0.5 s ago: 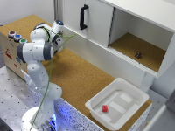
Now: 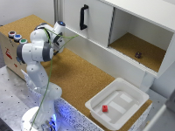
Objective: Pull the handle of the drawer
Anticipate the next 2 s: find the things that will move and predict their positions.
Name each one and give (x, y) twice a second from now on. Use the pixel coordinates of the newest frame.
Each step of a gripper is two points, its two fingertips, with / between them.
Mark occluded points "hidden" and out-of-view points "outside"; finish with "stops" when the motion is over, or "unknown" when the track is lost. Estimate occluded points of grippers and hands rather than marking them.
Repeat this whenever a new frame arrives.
wooden drawer: (33, 50) (35, 51) (37, 52) (38, 54) (39, 55)
gripper: (53, 50)/(51, 48) (56, 52)/(54, 50) (57, 52)/(55, 50) (59, 54)/(57, 52) (61, 61)/(55, 56)

